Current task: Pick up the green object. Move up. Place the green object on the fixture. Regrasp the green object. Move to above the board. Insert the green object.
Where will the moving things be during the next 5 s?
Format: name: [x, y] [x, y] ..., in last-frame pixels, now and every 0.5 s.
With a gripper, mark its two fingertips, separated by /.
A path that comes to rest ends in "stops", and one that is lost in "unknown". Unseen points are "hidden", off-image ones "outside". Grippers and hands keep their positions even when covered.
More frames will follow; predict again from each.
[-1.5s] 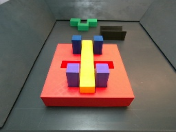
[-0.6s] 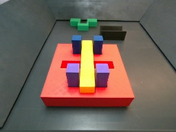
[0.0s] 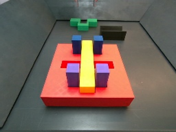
green arch-shaped block: [83, 24] [83, 24] [83, 24] [83, 24] [83, 24] [83, 24] [82, 23] [82, 23] [83, 23] [83, 20] [83, 17]
gripper: [94, 6]/[78, 6] [94, 12]/[78, 13] [93, 19]/[77, 18] [90, 23]/[76, 22] [89, 27]/[75, 26] [88, 29]/[74, 27] [84, 28]/[78, 27] [84, 28]/[78, 27] [85, 28]/[79, 27] [85, 20]/[78, 19] [85, 19]/[78, 19]

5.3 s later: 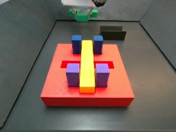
green arch-shaped block: [83, 15] [89, 8] [95, 4] [101, 5] [108, 8] [113, 12] [118, 16] [121, 19] [121, 21] [117, 25] [115, 26]
gripper: [85, 19]/[79, 18] [91, 9]/[84, 8] [98, 4]/[90, 4] [105, 2]/[96, 3] [113, 2]/[104, 4] [121, 5]/[112, 6] [127, 8]/[118, 10] [127, 16]/[118, 17] [129, 18]/[120, 20] [123, 22]/[115, 23] [121, 24]/[113, 25]

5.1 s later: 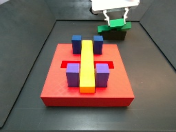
gripper: [121, 24]/[113, 25] [124, 24]/[109, 26] [130, 18]/[111, 20] [134, 13]/[115, 15] [135, 15]/[116, 17] [133, 17]/[114, 19] [133, 17]/[113, 20] [133, 16]/[113, 18] [135, 13]/[115, 14] [135, 11]/[115, 12] [134, 13]/[114, 14]

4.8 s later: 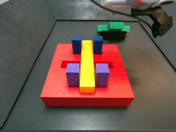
gripper: [134, 11]/[114, 12] [133, 17]/[114, 18] [131, 19]/[113, 20] [128, 22]/[110, 23] [125, 25]/[107, 26] [124, 27]/[106, 28] [123, 27]/[106, 28] [122, 27]/[105, 28] [117, 28]/[109, 28] [116, 28]/[108, 28] [116, 27]/[108, 27]

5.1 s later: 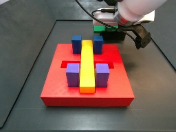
green arch-shaped block: [111, 28] [114, 9] hidden hidden hidden hidden hidden hidden hidden [87, 8] [87, 20]
gripper: [116, 27]/[108, 27] [120, 9]/[112, 9] outside outside outside outside outside outside outside outside [96, 10]/[80, 9]

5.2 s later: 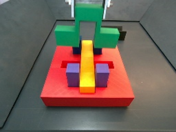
green arch-shaped block: [87, 29] [91, 39] [91, 42] [92, 39] [92, 37] [92, 39] [92, 41] [89, 44] [88, 44] [88, 44] [87, 43]
gripper: [96, 17]/[80, 17] [99, 30]/[84, 30] [99, 33]/[84, 33] [100, 26]/[84, 25] [98, 26]/[82, 26] [98, 27]/[82, 27] [99, 30]/[84, 31] [95, 34]/[80, 34] [94, 35]/[79, 35] [95, 34]/[80, 35] [95, 33]/[80, 34]

